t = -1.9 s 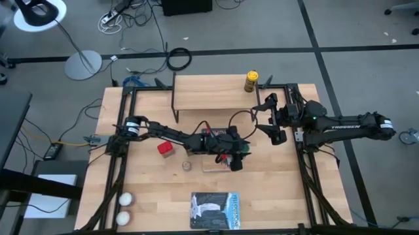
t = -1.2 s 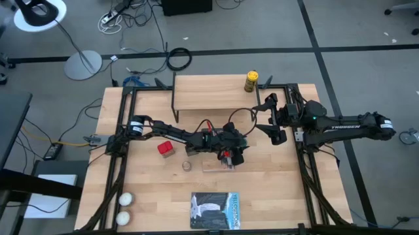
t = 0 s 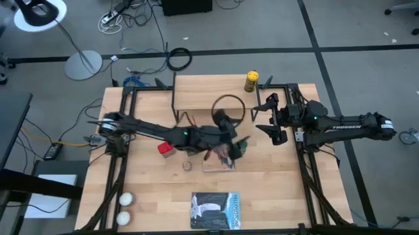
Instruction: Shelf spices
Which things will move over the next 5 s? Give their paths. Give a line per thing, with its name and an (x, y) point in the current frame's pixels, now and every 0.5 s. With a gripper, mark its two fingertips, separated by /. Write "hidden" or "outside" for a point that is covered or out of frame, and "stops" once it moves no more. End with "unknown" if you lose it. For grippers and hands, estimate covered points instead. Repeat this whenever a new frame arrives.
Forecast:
yellow-lidded spice jar: (251, 82) (251, 82) (251, 82) (251, 82) (251, 82) (251, 82) (249, 83) (242, 90) (237, 109) (239, 119) (243, 124)
robot's left gripper: (243, 119)/(250, 135) (201, 89)/(211, 104) (188, 90)/(198, 104) stops
robot's right gripper: (256, 125)/(254, 108) (252, 114)/(254, 99) (251, 102)/(259, 87) (250, 93)/(262, 82) (246, 88)/(259, 80) (246, 82)/(259, 75) (246, 81)/(255, 75) (241, 86)/(245, 80) (234, 116)/(235, 108) (237, 122)/(241, 114) (240, 125)/(244, 119)

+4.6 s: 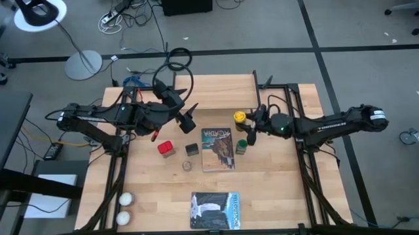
yellow-lidded spice jar: (240, 121) (244, 125) (245, 128) (242, 130) stops
robot's left gripper: (187, 89)/(198, 103) (188, 89)/(198, 103) (188, 89)/(198, 103) (188, 89)/(198, 103) (188, 89)/(198, 103) (188, 90)/(199, 104) (190, 91)/(200, 106) (180, 85)/(190, 100) (145, 84)/(154, 98) (162, 107)/(169, 120) (175, 128)/(179, 141)
robot's right gripper: (236, 124)/(240, 116) (241, 126)/(246, 120) (240, 130)/(245, 123) (238, 131)/(243, 123) (238, 129)/(243, 120) (245, 125)/(248, 113) (241, 125)/(243, 108) (264, 112)/(269, 96) (284, 110)/(287, 95) (269, 127)/(271, 114) (252, 140)/(253, 127)

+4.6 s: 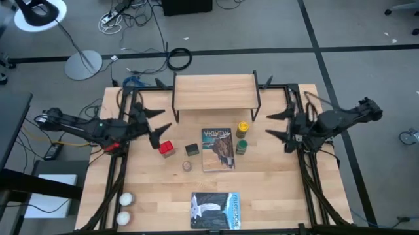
robot's left gripper: (166, 111)/(172, 123) (178, 132)/(181, 146) (189, 151)/(190, 166) (194, 167)/(194, 184) (192, 169)/(191, 186) (187, 170)/(185, 187) (189, 164)/(187, 180) (187, 158)/(188, 173) (189, 161)/(190, 175) (190, 165)/(191, 171) (188, 160)/(189, 166)
robot's right gripper: (265, 131)/(266, 118) (250, 140)/(252, 126) (251, 137)/(253, 122) (253, 134)/(256, 118) stops

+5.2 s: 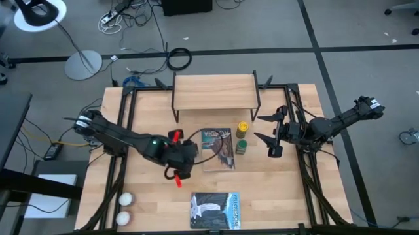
robot's left gripper: (190, 152)/(190, 154) (189, 150)/(189, 151) (179, 148)/(181, 159) (180, 152)/(183, 163) (180, 152)/(184, 163) (179, 152)/(182, 163) (180, 153)/(181, 163) (179, 156)/(180, 164) (181, 155)/(182, 162) (185, 147)/(186, 155) (181, 103)/(186, 111)

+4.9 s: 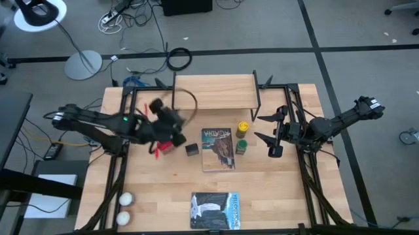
pink salt shaker: (181, 123) (184, 95) (186, 76) (188, 72) (185, 73) (184, 76) (183, 78) hidden hidden hidden (183, 79)
robot's left gripper: (182, 112)/(186, 119) (188, 79)/(194, 86) (186, 69)/(191, 74) (191, 66)/(195, 70) (187, 67)/(192, 71) (185, 69)/(190, 73) (186, 70)/(193, 76) (189, 65)/(195, 71) (200, 65)/(200, 72) (212, 96)/(212, 97) (203, 122)/(203, 125)

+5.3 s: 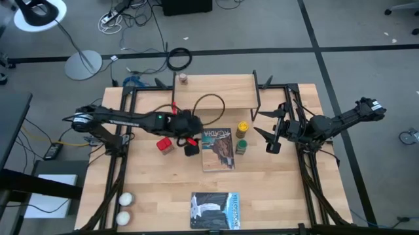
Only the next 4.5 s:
black-lidded spice tin: (192, 149) hidden hidden hidden hidden hidden (200, 89) (198, 83) stops
robot's left gripper: (199, 129)/(201, 139) (192, 140)/(196, 153) (189, 142)/(193, 154) (191, 146)/(193, 154) (195, 146)/(196, 151) (200, 115)/(201, 121) (194, 84)/(196, 88) (195, 80)/(197, 85) (194, 77)/(197, 85) (197, 72)/(202, 82)

